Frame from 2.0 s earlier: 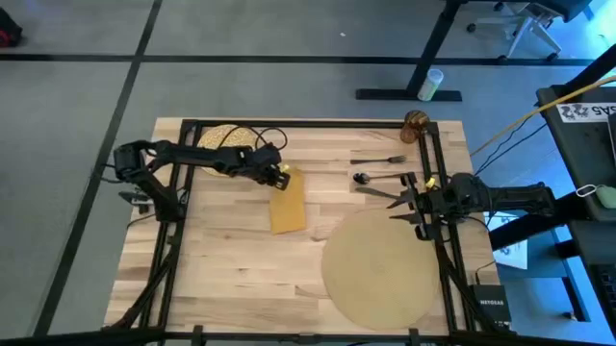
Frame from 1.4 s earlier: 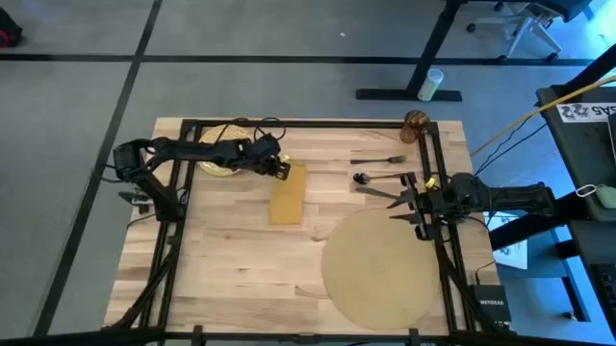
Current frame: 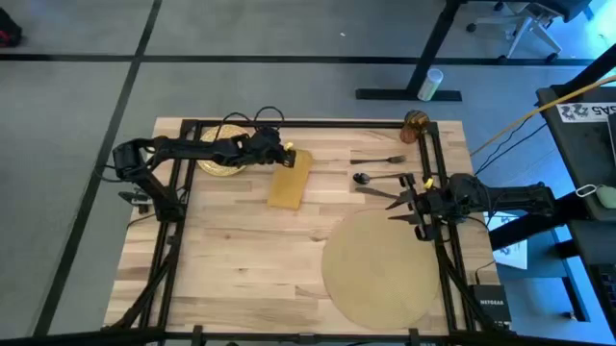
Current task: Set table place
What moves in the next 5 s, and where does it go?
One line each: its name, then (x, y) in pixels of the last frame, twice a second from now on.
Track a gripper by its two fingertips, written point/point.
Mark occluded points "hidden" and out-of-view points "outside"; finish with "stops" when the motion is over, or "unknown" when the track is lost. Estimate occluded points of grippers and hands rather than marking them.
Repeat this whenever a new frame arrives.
yellow folded napkin: (290, 179) (290, 174) (290, 171) (290, 169) (291, 167) (291, 167) (291, 169) (289, 175) (287, 184) (286, 191) (287, 194)
left gripper: (283, 160)/(284, 156) (282, 155)/(283, 151) (282, 152)/(283, 148) (283, 151)/(284, 147) (284, 149)/(285, 146) (282, 158)/(284, 155) (280, 174)/(282, 170) (276, 188)/(279, 184) (272, 200)/(275, 196) (271, 204)/(274, 200) (275, 196)/(278, 192)

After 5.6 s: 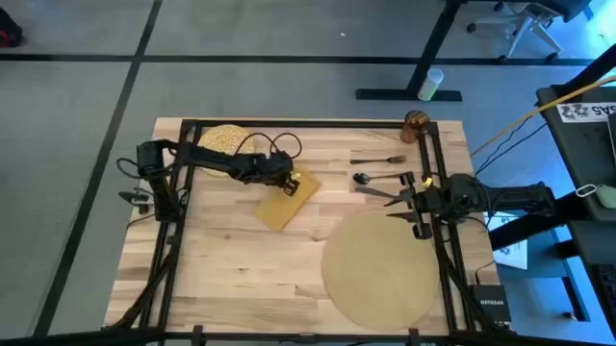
left gripper: (280, 186)/(283, 182) (280, 201)/(283, 197) (280, 216)/(283, 212) (275, 228)/(278, 223) (267, 233)/(271, 228) (265, 231)/(269, 226) (265, 227)/(269, 222) (262, 222)/(266, 217) (259, 216)/(262, 212) (260, 214)/(263, 209) (264, 221)/(267, 217)
right gripper: (383, 207)/(386, 215) (383, 207)/(386, 215) (383, 207)/(386, 215) (383, 207)/(386, 215) (383, 207)/(386, 215) (383, 207)/(386, 215) (383, 207)/(386, 215) (383, 207)/(386, 215) (383, 207)/(386, 215) (380, 205)/(383, 212) (374, 203)/(375, 206)

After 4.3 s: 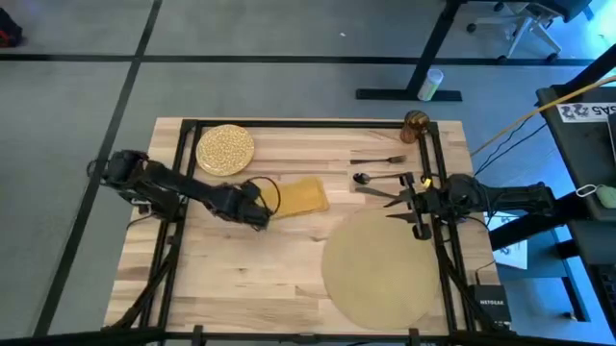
yellow folded napkin: (293, 198) (293, 198) (293, 198) (292, 197) (291, 197) (291, 198) (290, 209) (278, 229) (263, 237) stops
left gripper: (257, 213)/(260, 209) (265, 215)/(268, 210) (264, 231)/(267, 226) (260, 225)/(263, 220) (256, 219)/(259, 214) (285, 209)/(288, 204) (291, 218)/(294, 213) (274, 240)/(277, 236) (252, 255)/(256, 251) (239, 260)/(243, 256) (235, 253)/(239, 249)
right gripper: (383, 207)/(386, 215) (376, 203)/(377, 207) (372, 203)/(372, 205) stops

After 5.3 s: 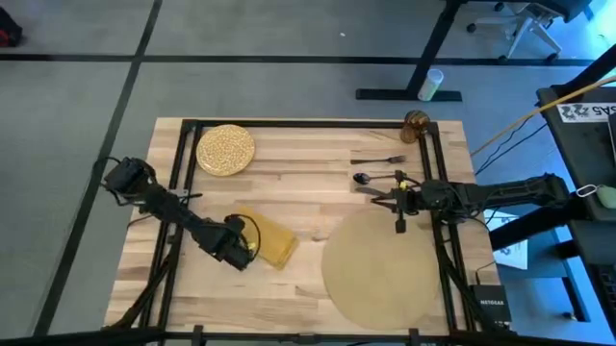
yellow folded napkin: (263, 237) (276, 229) (281, 227) stops
left gripper: (238, 245)/(242, 241) (255, 221)/(258, 216) (261, 220)/(263, 215) (258, 234)/(258, 229) (254, 246)/(252, 241) stops
right gripper: (371, 200)/(372, 202) (371, 200)/(372, 202) (370, 199)/(370, 202) (365, 201)/(366, 203) (346, 215)/(347, 217) (320, 231)/(321, 234) (302, 242)/(303, 245) (299, 246)/(299, 249) stops

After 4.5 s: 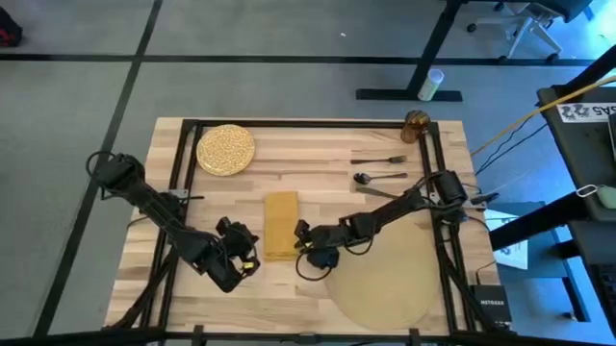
left gripper: (253, 249)/(251, 244) (253, 249)/(251, 244) (253, 249)/(251, 244) (254, 249)/(252, 244) (254, 249)/(252, 244) (254, 249)/(252, 244) (255, 253)/(253, 248) (258, 271)/(257, 267) (259, 279)/(259, 275) (261, 276)/(261, 272) (263, 274)/(262, 270)
right gripper: (295, 245)/(295, 248) (295, 247)/(296, 250) (295, 247)/(296, 250) (288, 246)/(289, 249) (279, 246)/(280, 249) (275, 247)/(276, 250) (274, 249)/(275, 252) stops

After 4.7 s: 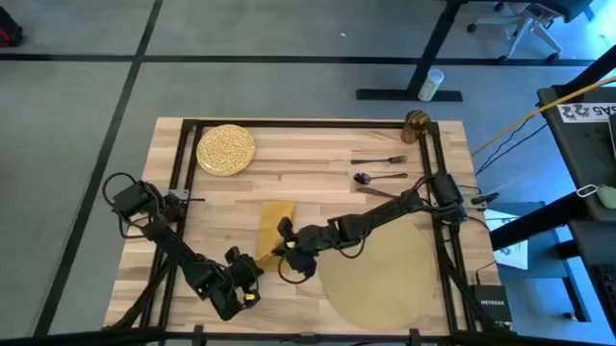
left gripper: (263, 274)/(262, 270) (263, 274)/(262, 270) (263, 274)/(262, 270) (263, 274)/(262, 270) (267, 279)/(266, 275) (270, 284)/(269, 280) (275, 289)/(274, 287) (272, 277)/(271, 274) (268, 265)/(268, 262) (257, 251)/(257, 249) (244, 237)/(243, 234)
right gripper: (271, 251)/(272, 254) (273, 254)/(276, 259) (275, 257)/(279, 264) (277, 259)/(283, 269) (282, 253)/(289, 265) (287, 247)/(295, 261) (295, 244)/(305, 259) (307, 236)/(312, 245) (318, 228)/(320, 232) (323, 221)/(324, 224) (330, 215)/(330, 218)

